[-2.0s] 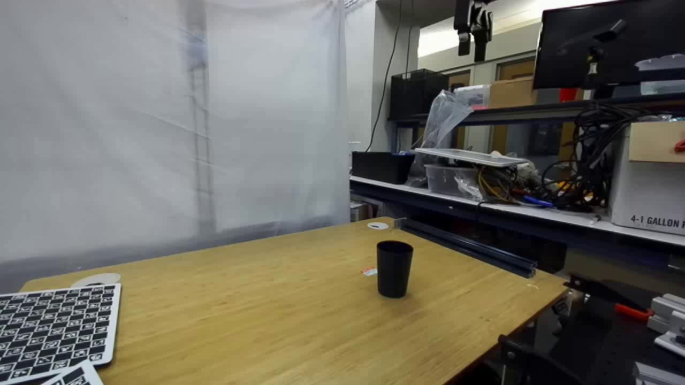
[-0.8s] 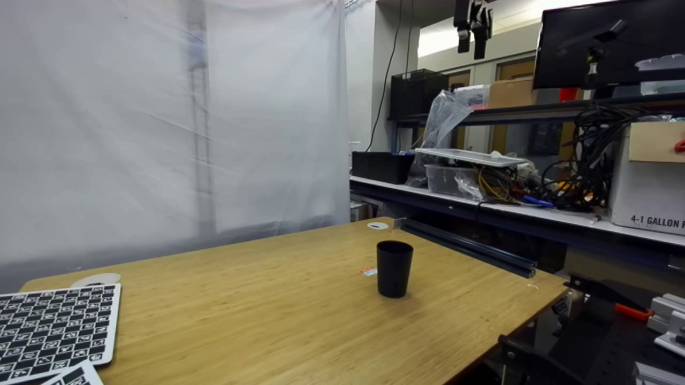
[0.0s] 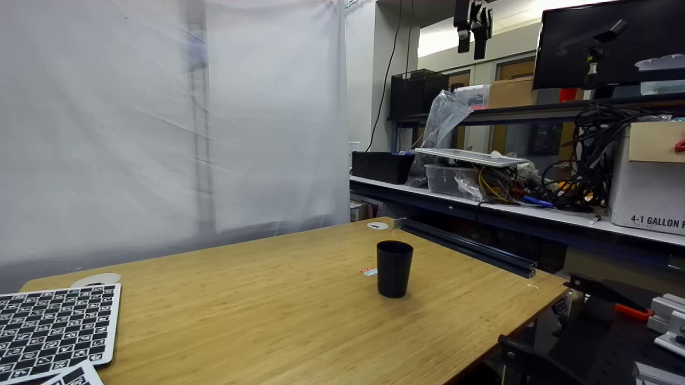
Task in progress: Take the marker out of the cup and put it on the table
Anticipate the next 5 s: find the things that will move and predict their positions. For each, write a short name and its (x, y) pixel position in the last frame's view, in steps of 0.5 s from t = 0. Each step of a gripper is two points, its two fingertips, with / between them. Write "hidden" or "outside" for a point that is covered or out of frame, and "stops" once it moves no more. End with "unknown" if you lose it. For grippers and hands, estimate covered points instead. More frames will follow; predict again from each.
gripper: (478, 58)/(464, 53) (478, 58)/(464, 53) (478, 58)/(464, 53) (477, 63)/(463, 57) (452, 78)/(440, 73) (400, 91)/(384, 87) (386, 114)/(368, 111) (400, 127)/(382, 122) (402, 131)/(382, 127) (399, 157)/(377, 156) (401, 179)/(377, 179)

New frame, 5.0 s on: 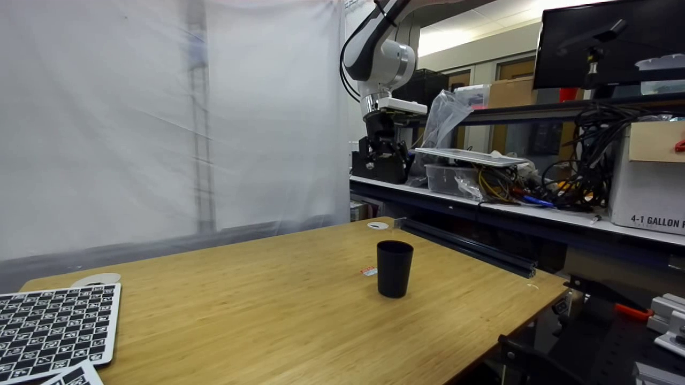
gripper: (401, 179)/(377, 179) (404, 179)/(379, 179) (404, 179)/(379, 180) (410, 193)/(386, 194) (425, 218)/(400, 221) (426, 225)/(402, 229) (424, 226)/(401, 232) (424, 233)/(402, 239) (419, 239)/(402, 245) (415, 238)/(402, 243) (410, 237)/(399, 242)

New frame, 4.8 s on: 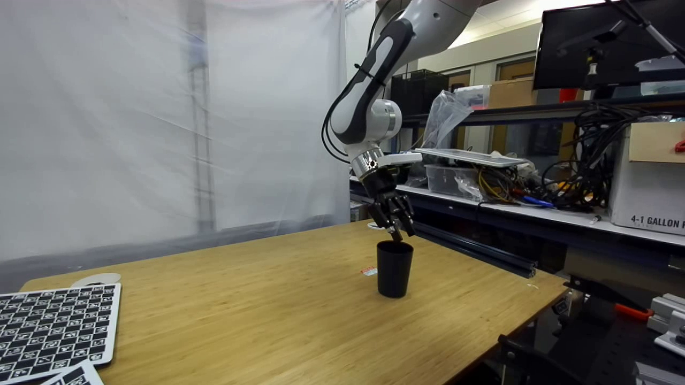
gripper: (412, 235)/(400, 241) (409, 238)/(399, 244) (409, 240)/(401, 245) (412, 244)/(403, 249) (412, 248)/(406, 252) (412, 246)/(405, 251) (412, 248)/(405, 253) (407, 249)/(400, 255) (408, 252)/(402, 257) stops

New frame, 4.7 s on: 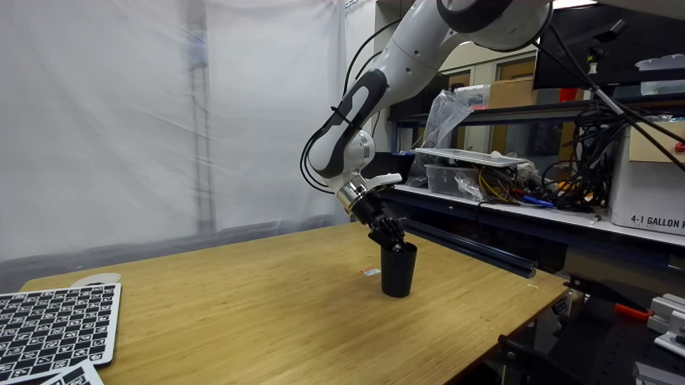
black and white marker: hidden hidden hidden (393, 229) (388, 201) (361, 198) (348, 209) (349, 233) (338, 246) (340, 264) (333, 274)
gripper: (409, 255)/(407, 257) (407, 251)/(404, 253) (404, 230)/(401, 231) (405, 215)/(403, 216) (401, 184)/(398, 185) (375, 185)/(372, 186) (363, 196)/(360, 198) (362, 220)/(359, 222) (358, 238)/(355, 240) (361, 263)/(359, 265) (349, 266)/(346, 268)

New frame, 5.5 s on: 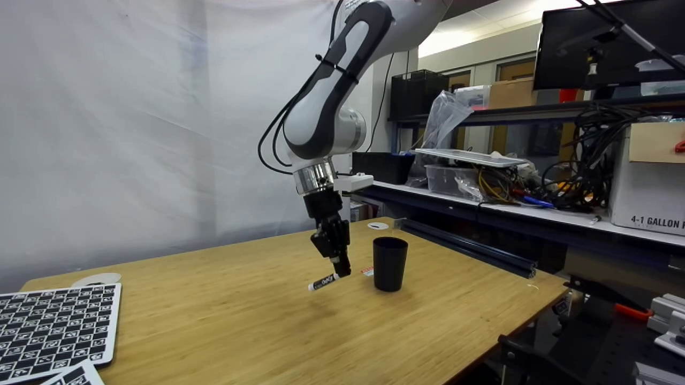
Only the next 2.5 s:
black and white marker: (329, 280) (339, 300) stops
gripper: (345, 267)/(341, 271) (348, 260)/(336, 271) (361, 241)/(346, 254) (376, 214)/(359, 222) (396, 205)/(377, 208) (395, 205)/(377, 208)

